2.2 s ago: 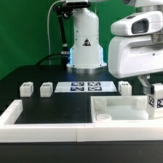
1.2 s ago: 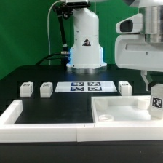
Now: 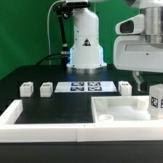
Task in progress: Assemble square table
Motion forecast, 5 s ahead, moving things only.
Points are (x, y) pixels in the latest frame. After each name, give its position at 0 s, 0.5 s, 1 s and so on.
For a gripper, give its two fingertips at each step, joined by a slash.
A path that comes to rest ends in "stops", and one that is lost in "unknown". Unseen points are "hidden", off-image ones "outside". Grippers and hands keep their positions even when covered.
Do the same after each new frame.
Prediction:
gripper: (146, 91)/outside (146, 93)/outside (146, 95)/outside (147, 96)/outside (150, 96)/outside (153, 95)/outside (153, 94)/outside (154, 93)/outside (157, 92)/outside (155, 92)/outside (147, 92)/outside

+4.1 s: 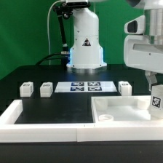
gripper: (157, 92)/outside (153, 91)/outside (147, 93)/outside (147, 94)/outside (148, 96)/outside (151, 96)/outside (155, 95)/outside (154, 95)/outside (154, 94)/outside (157, 93)/outside (155, 92)/outside

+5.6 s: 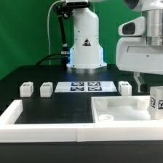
gripper: (147, 93)/outside (145, 94)/outside (145, 95)/outside (149, 96)/outside (154, 95)/outside (153, 94)/outside (153, 94)/outside (156, 93)/outside (158, 93)/outside (151, 92)/outside (145, 92)/outside

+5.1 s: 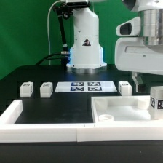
white table leg: (158, 104) (158, 104) (158, 104) (157, 104) (156, 104) (152, 103) (149, 103) stops
white square tabletop: (128, 113) (128, 113) (128, 113) (127, 113) (126, 113) (124, 111) stops
gripper: (144, 93)/outside (143, 94)/outside (142, 95)/outside (149, 95)/outside (151, 95)/outside (149, 94)/outside (142, 93)/(156, 96) (136, 92)/outside (139, 83)/outside (137, 78)/outside (138, 81)/outside

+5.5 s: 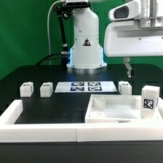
gripper: (136, 77)/outside (136, 79)/outside (129, 78)/(156, 77) (129, 78)/(156, 77) (123, 77)/(147, 76) (122, 78)/(145, 77) (120, 79)/(143, 79) (120, 79)/(142, 79) (118, 80)/(140, 80) (114, 80)/(135, 80) (113, 79)/(134, 81)

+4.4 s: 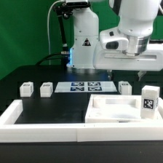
gripper: (114, 80)/(135, 80) (114, 79)/(135, 81) (114, 80)/(135, 82) (112, 81)/(133, 81) (111, 81)/(133, 82) (110, 84)/(131, 82) (110, 84)/(131, 83) (116, 84)/(136, 84) (113, 84)/(134, 83) (114, 84)/(134, 84) (112, 88)/(132, 88)

